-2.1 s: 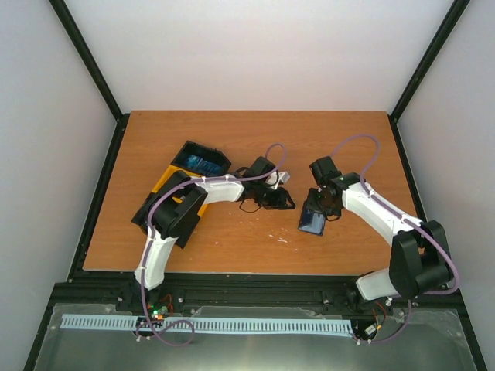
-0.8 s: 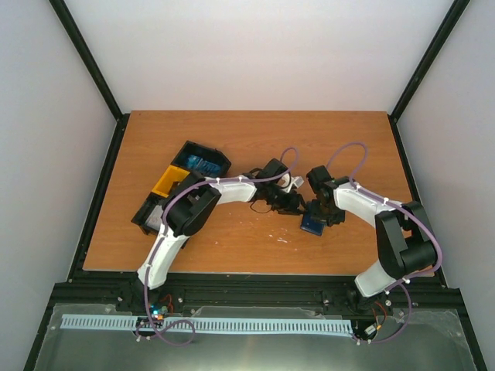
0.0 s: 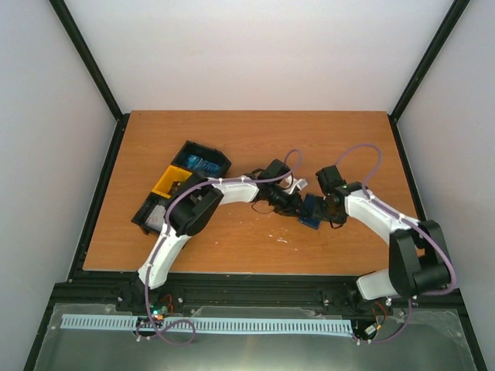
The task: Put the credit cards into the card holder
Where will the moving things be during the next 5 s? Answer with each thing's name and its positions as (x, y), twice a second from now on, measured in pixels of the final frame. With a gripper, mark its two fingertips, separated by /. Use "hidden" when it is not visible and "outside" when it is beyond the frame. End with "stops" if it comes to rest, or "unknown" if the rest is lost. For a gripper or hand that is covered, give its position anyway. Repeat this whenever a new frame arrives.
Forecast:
dark blue card holder: (312, 211) (303, 167) (295, 132) (293, 126) (291, 127) (292, 117) (281, 122) (271, 135) (267, 151) (270, 191) (280, 219)
robot's left gripper: (306, 216)/(308, 216) (294, 163)/(295, 166) (282, 137)/(284, 140) (282, 124)/(283, 127) (282, 126)/(283, 129) (261, 109)/(281, 139) (247, 129)/(267, 139) (263, 147)/(266, 140) (262, 149)/(262, 147) (263, 191)/(264, 190) (276, 218)/(278, 217)
robot's right gripper: (318, 214)/(330, 217) (318, 165)/(333, 177) (314, 126)/(316, 146) (309, 116)/(308, 138) (302, 120)/(302, 132) (302, 117)/(302, 119) (299, 121)/(299, 122) (282, 136)/(282, 137) (279, 149)/(279, 150) (295, 189)/(307, 197) (296, 220)/(312, 224)

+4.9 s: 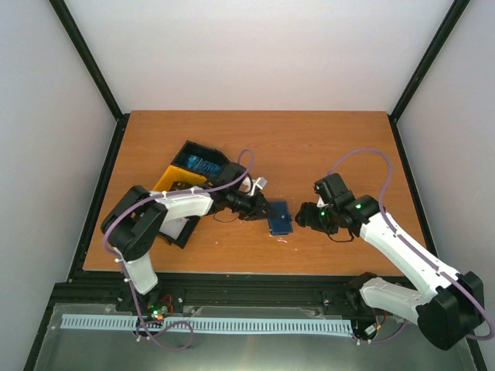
robot's right gripper: (296, 218)/(313, 223) (292, 223)/(302, 225) (287, 224)/(298, 225) (286, 222)/(297, 222) (295, 223)/(298, 223) (289, 222)/(289, 222) (285, 224)/(286, 224) stops

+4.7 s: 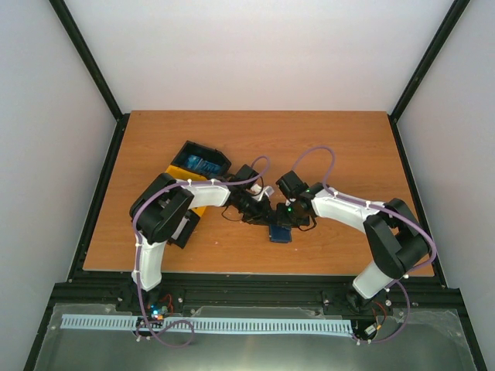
dark blue card holder: (280, 227) (279, 228) (279, 229) (274, 232) stops
robot's left gripper: (275, 225)/(277, 224) (275, 226)/(277, 225) (274, 227)/(276, 226) (266, 226)/(276, 223) (251, 232)/(264, 229) (260, 237)/(266, 235) (261, 236)/(266, 235) stops

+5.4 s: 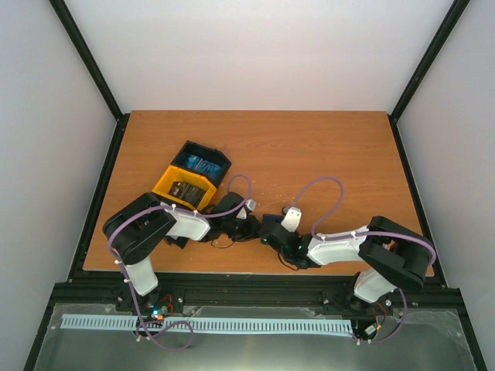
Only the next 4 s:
robot's left gripper: (263, 234)/(267, 233) (264, 233)/(269, 232) (264, 233)/(268, 232) (264, 233)/(267, 232) (264, 233)/(267, 232) (264, 233)/(267, 232) (264, 232)/(267, 231) (248, 225)/(267, 221) (215, 195)/(237, 192)
robot's right gripper: (271, 226)/(272, 226) (272, 223)/(281, 224) (282, 229)/(284, 229) (277, 226)/(279, 226) (277, 224)/(279, 225) (280, 228)/(284, 228) (277, 227)/(280, 227) (280, 215)/(290, 215) (321, 203)/(343, 206)

